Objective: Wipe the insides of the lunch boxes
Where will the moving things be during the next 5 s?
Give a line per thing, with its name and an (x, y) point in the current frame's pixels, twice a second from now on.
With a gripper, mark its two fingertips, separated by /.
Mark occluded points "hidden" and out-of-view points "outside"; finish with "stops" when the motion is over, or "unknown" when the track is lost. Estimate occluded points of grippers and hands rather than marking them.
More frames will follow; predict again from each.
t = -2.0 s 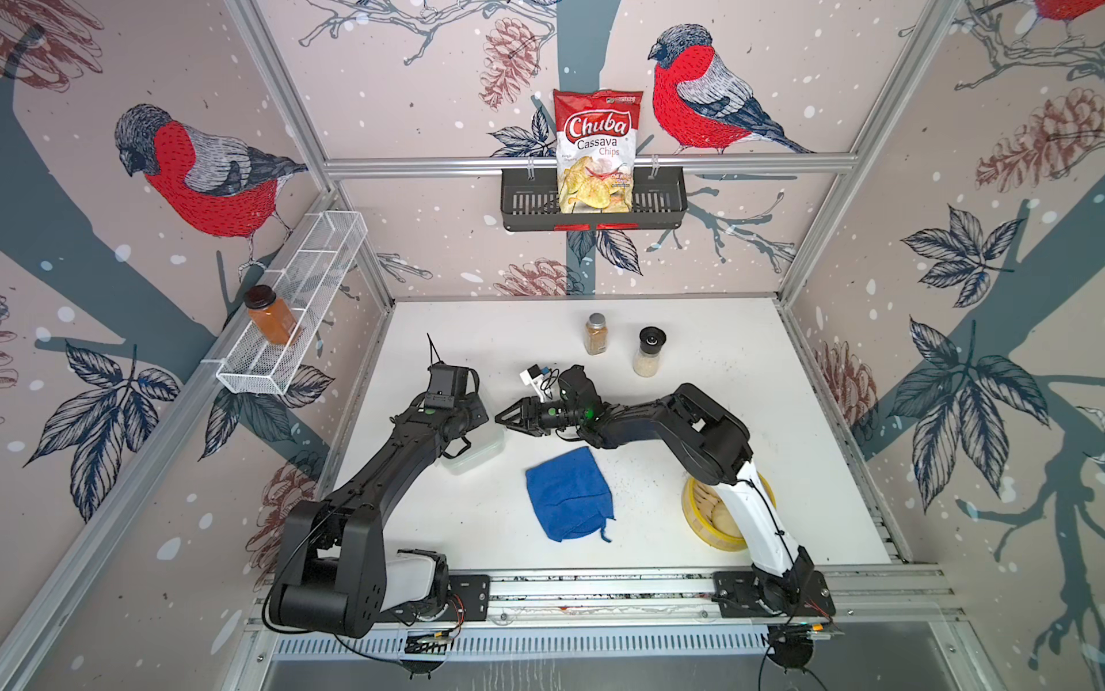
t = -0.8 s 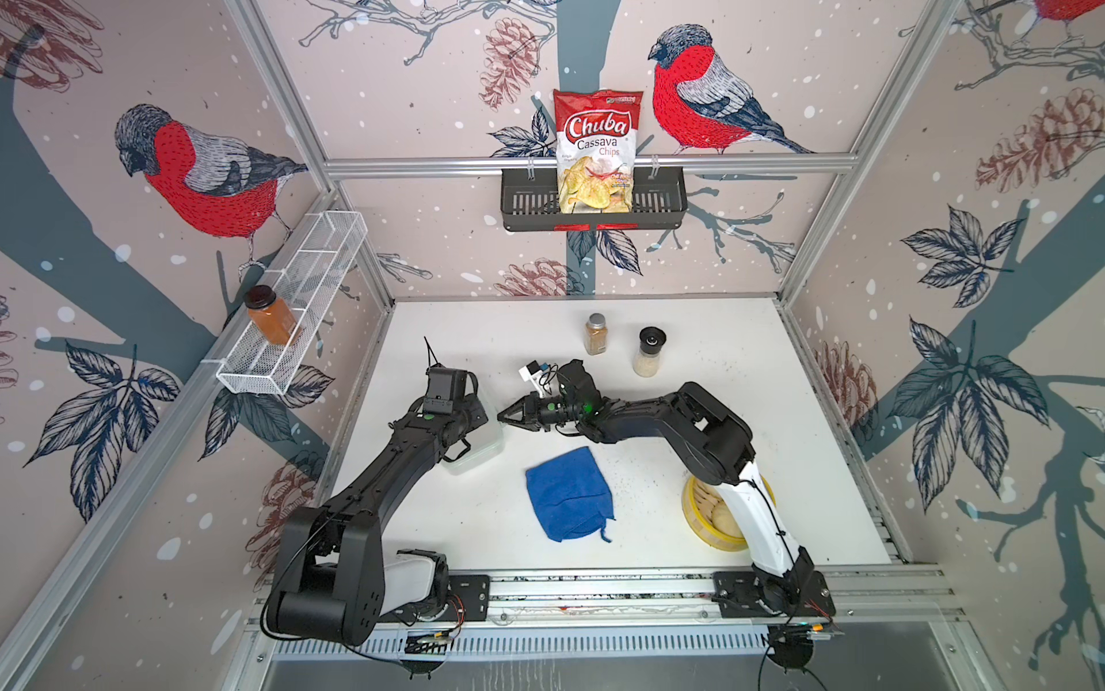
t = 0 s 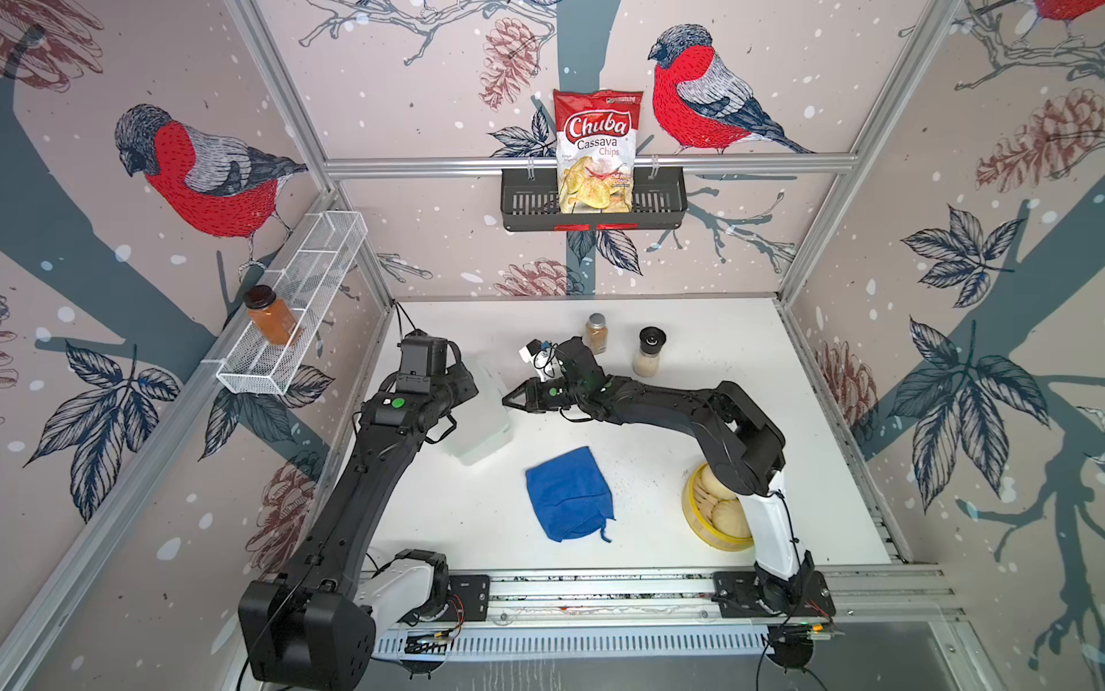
clear plastic lunch box: (473, 430) (477, 432) (483, 427) (483, 420) (485, 416) (485, 416) (485, 416) (486, 418) (490, 423) (501, 433) (504, 435)
clear green-rimmed lid: (475, 415) (463, 418) (459, 416) (495, 411) (634, 399) (623, 399) stops
robot's left gripper: (449, 386)/(469, 376) (416, 365)/(438, 351) (410, 358)/(433, 344) (403, 346)/(425, 331) (417, 355)/(437, 341) (422, 360)/(441, 346) (415, 361)/(438, 344) (428, 376)/(443, 362) (431, 413)/(444, 399) (444, 446)/(457, 431) (434, 439)/(455, 415)
robot's right gripper: (503, 401)/(505, 402) (484, 407)/(486, 407) (460, 412)/(461, 411) (518, 409)/(520, 408) (623, 404)/(626, 404) (595, 420)/(600, 418) (563, 426)/(564, 426) (528, 443)/(529, 442) (535, 403)/(536, 402) (569, 454)/(589, 443) (567, 489)/(593, 473)

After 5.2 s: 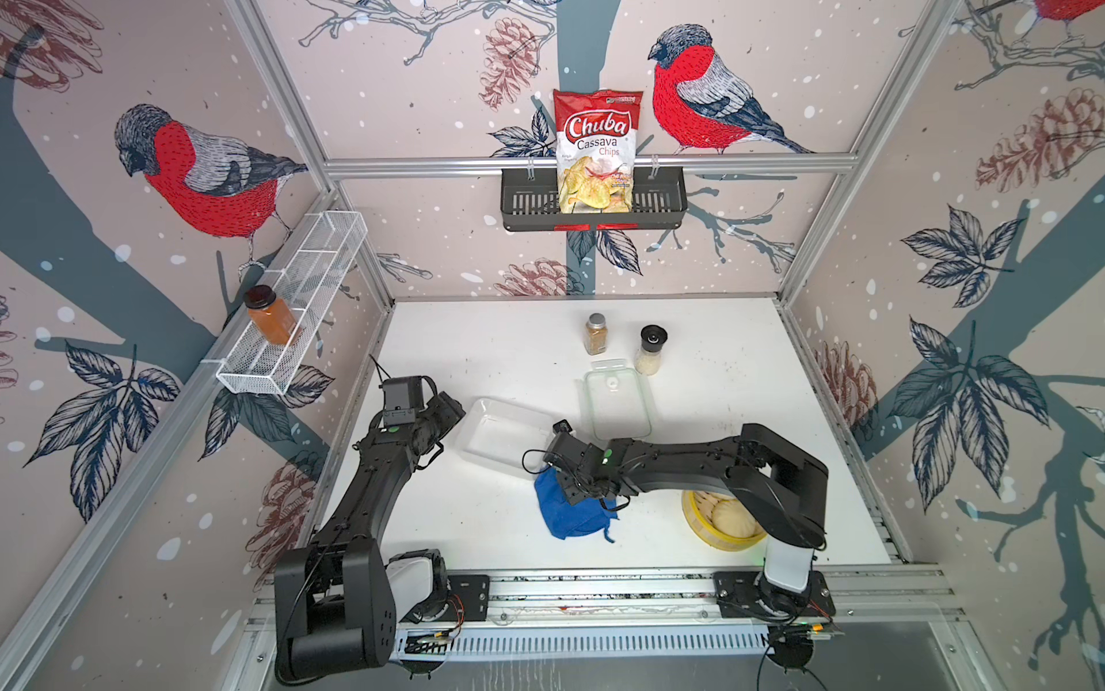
blue cloth: (573, 499) (579, 489) (530, 411) (509, 430) (501, 420) (503, 426) (506, 425) (507, 422) (509, 418) (495, 415) (509, 420)
robot's left gripper: (437, 427)/(458, 405) (445, 436)/(466, 417) (454, 441)/(469, 427) (465, 440)/(471, 434) (469, 435)/(473, 432) (473, 437)/(477, 433) (476, 437)/(479, 435) (469, 431)/(474, 428) (469, 439)/(479, 432) stops
robot's right gripper: (569, 486)/(587, 476) (587, 470)/(590, 468) (515, 395)/(518, 394) (499, 439)/(501, 438) (482, 435)/(484, 434) (491, 422)/(493, 421) (530, 426)/(533, 425) (501, 422)/(503, 421) (502, 425)/(504, 424) (485, 417)/(488, 417) (505, 419)/(508, 418)

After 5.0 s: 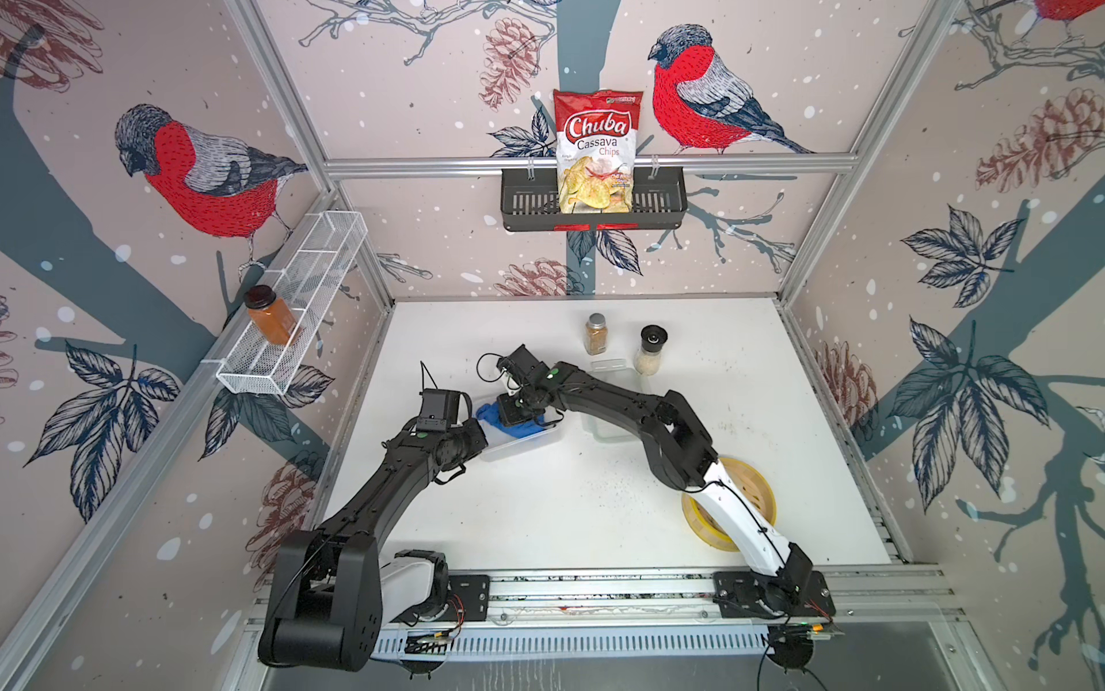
blue cloth: (509, 420) (539, 424) (527, 434) (517, 414) (489, 390) (540, 395) (555, 420) (535, 433) (496, 429) (494, 401) (510, 414)
robot's right gripper: (506, 419)/(508, 418) (535, 429)/(537, 428) (499, 448)/(502, 447) (502, 408)/(504, 408) (476, 379)/(479, 378) (540, 382)/(543, 382) (563, 415)/(565, 415) (543, 437)/(546, 436) (492, 444)/(494, 443) (491, 390)/(493, 389) (512, 426)/(514, 426)

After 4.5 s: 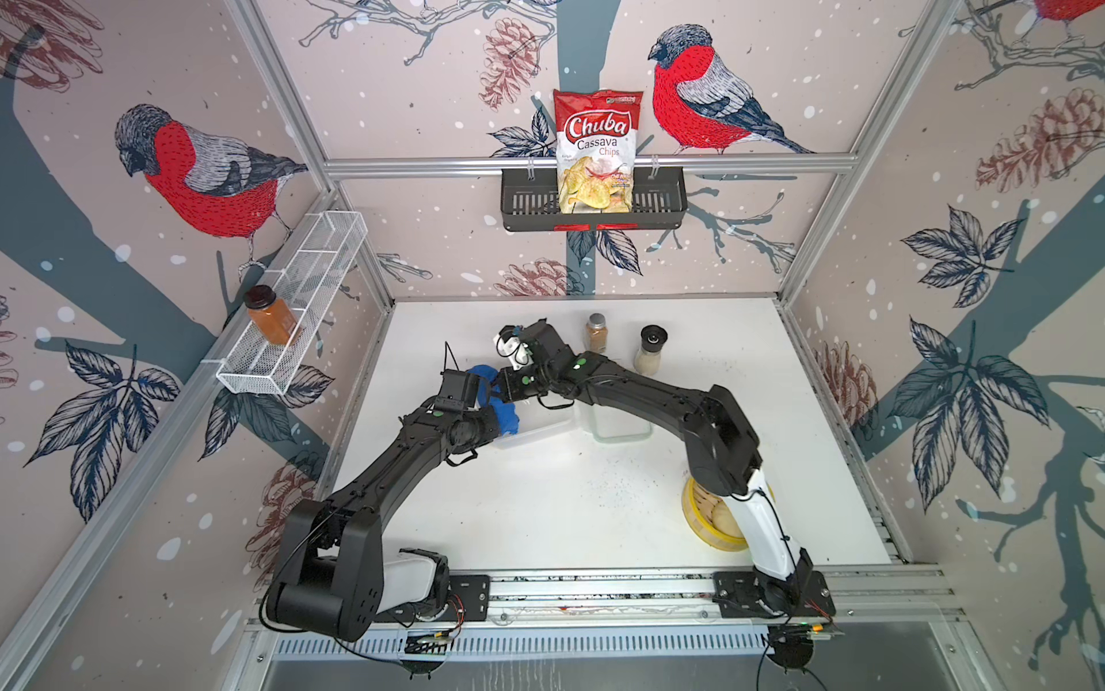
blue cloth: (494, 399) (511, 415) (511, 423) (507, 429) (517, 434) (527, 440) (548, 417) (541, 406) (526, 410) (529, 413) (531, 424)
robot's right gripper: (485, 392)/(488, 392) (513, 424)/(516, 424) (497, 436)/(499, 436) (482, 423)/(484, 423) (522, 438)/(524, 437) (515, 458)/(518, 457) (558, 413)/(560, 411) (564, 399)/(567, 398) (500, 406)/(502, 406) (561, 386)/(564, 386) (509, 427)/(511, 426)

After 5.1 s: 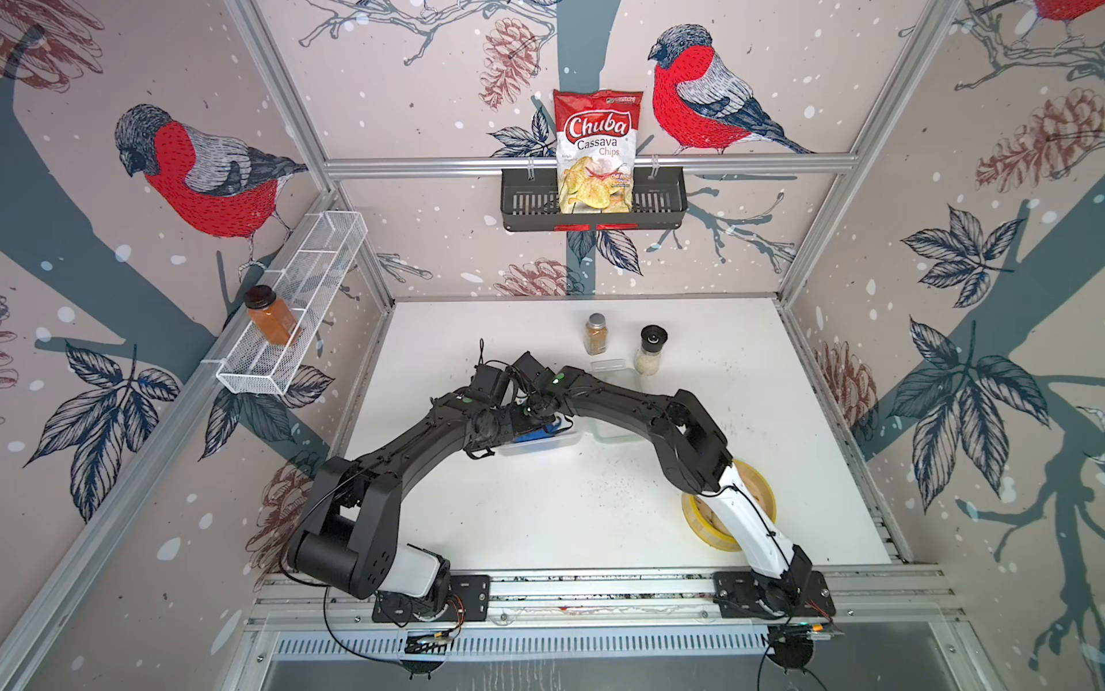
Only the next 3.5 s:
blue cloth: (532, 427) (555, 408) (522, 422) (526, 396) (585, 478) (608, 493) (614, 491) (618, 489)
robot's left gripper: (495, 434)/(497, 434) (498, 428)/(500, 427) (490, 432)/(492, 432) (476, 411)/(507, 403) (451, 376)/(486, 362) (450, 378)/(492, 362) (439, 386)/(481, 368) (427, 395)/(470, 389)
robot's right gripper: (512, 430)/(515, 430) (550, 401)/(552, 401) (495, 428)/(498, 427) (508, 384)/(510, 384) (575, 463)/(578, 462) (595, 476)/(615, 476) (634, 437)/(677, 437) (720, 387)/(770, 399)

